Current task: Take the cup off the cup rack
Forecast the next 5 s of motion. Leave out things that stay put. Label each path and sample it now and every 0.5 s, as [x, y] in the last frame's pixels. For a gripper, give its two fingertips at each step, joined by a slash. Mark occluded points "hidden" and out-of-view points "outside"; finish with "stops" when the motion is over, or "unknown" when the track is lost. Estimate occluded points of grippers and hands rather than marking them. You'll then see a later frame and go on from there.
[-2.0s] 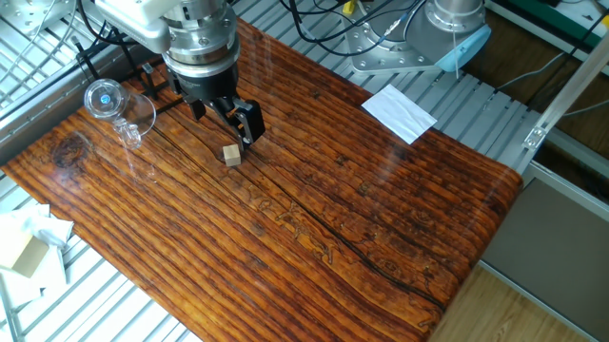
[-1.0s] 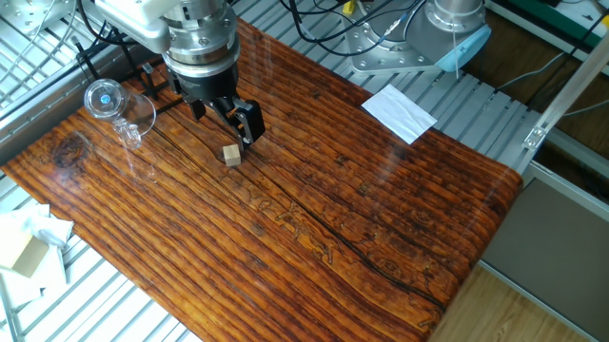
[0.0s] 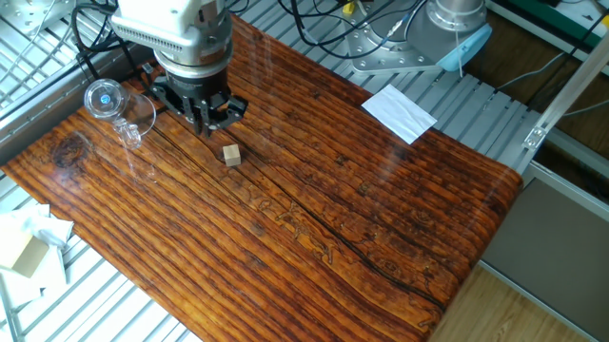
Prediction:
gripper: [205, 129]/[204, 129] [202, 129]/[201, 129] [201, 128]/[200, 128] [193, 124]/[192, 124] [177, 115]/[176, 114] [173, 108]/[172, 108] [170, 84]/[170, 84] [182, 93]/[181, 92] [193, 110]/[192, 110] [181, 125]/[179, 124] [155, 140]/[141, 138]

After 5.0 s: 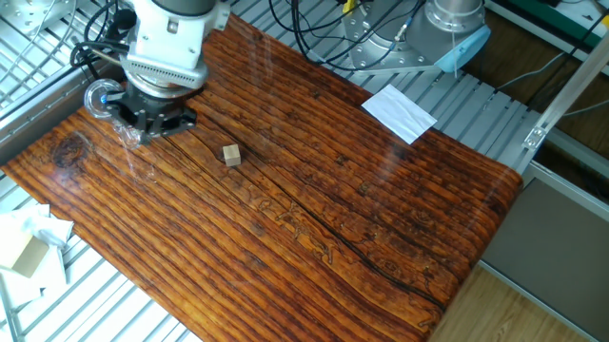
gripper: [153, 141]/[138, 138] [142, 140]/[116, 137] [138, 133]/[109, 131] [136, 123]/[108, 122] [133, 119]/[106, 118] [129, 113]/[103, 113] [120, 111]/[96, 110] [114, 111]/[88, 110] [116, 113]/[85, 112] [124, 120]/[93, 119] [140, 130]/[111, 128]

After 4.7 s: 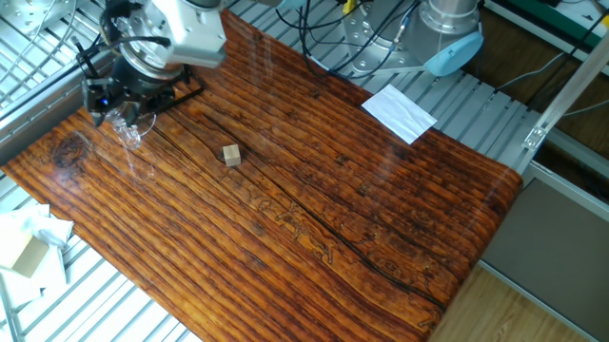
gripper: [130, 124]/[100, 122] [143, 132]/[115, 131] [143, 135]/[117, 135] [138, 135]/[113, 136] [133, 133]/[109, 135] [128, 132]/[104, 134] [124, 132]/[101, 134] [123, 135]/[103, 136] [117, 136]/[106, 137] [112, 136]/[111, 136] [112, 136]/[111, 136]

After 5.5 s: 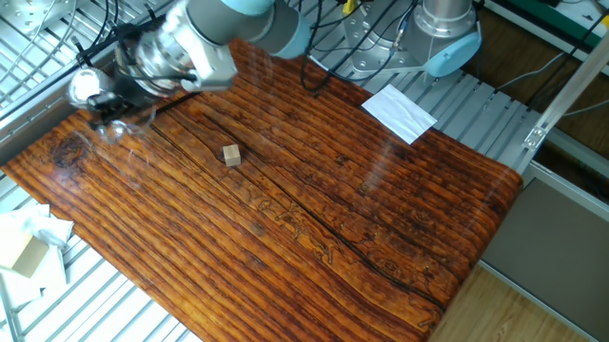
clear plastic cup with handle: [111, 104] [95, 95] [84, 87] [82, 81] [83, 76] [93, 75] [107, 73] [137, 88] [157, 97] [187, 115] [223, 137]
gripper: [98, 129]/[97, 129] [77, 117]/[76, 117] [69, 110]/[69, 110] [70, 105]/[69, 105] [71, 101]/[70, 101] [74, 96]/[73, 96] [93, 97]/[92, 97] [120, 110]/[119, 110] [140, 117]/[139, 117] [173, 135]/[172, 135] [205, 153]/[205, 153]

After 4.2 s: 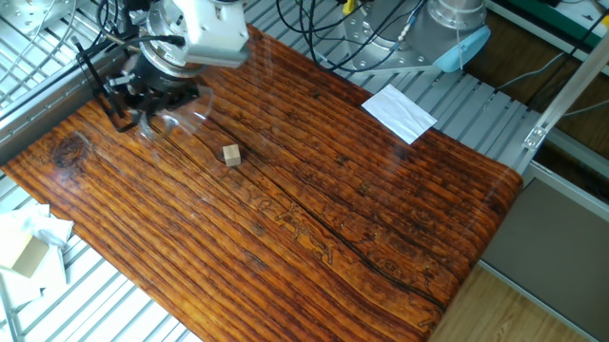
clear plastic cup with handle: [166, 102] [202, 124] [238, 146] [266, 163] [282, 176] [288, 194] [292, 206] [297, 216] [298, 223] [295, 230] [295, 234]
gripper: [143, 118]/[142, 118] [176, 137]/[175, 137] [208, 155]/[208, 155] [235, 173]/[234, 173] [249, 188]/[249, 188] [255, 204]/[254, 204] [259, 220]/[258, 220] [266, 230]/[265, 230] [268, 237]/[267, 238] [266, 244]/[265, 244] [264, 250]/[263, 250]

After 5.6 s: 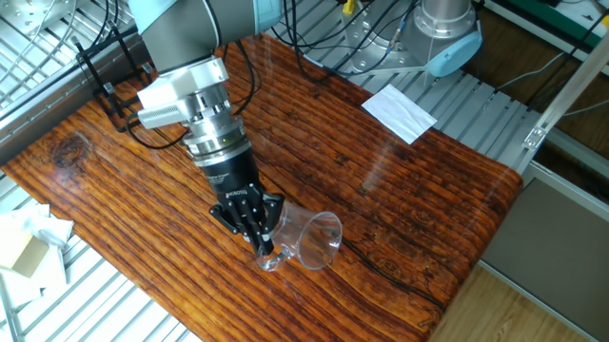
clear plastic cup with handle: [296, 235] [301, 233] [304, 233] [305, 234] [307, 239] [303, 252] stops
gripper: [266, 251]/[266, 251] [270, 249]/[270, 249] [275, 248]/[274, 248] [280, 249]/[279, 250] [282, 258]/[281, 258] [280, 269]/[279, 269] stops

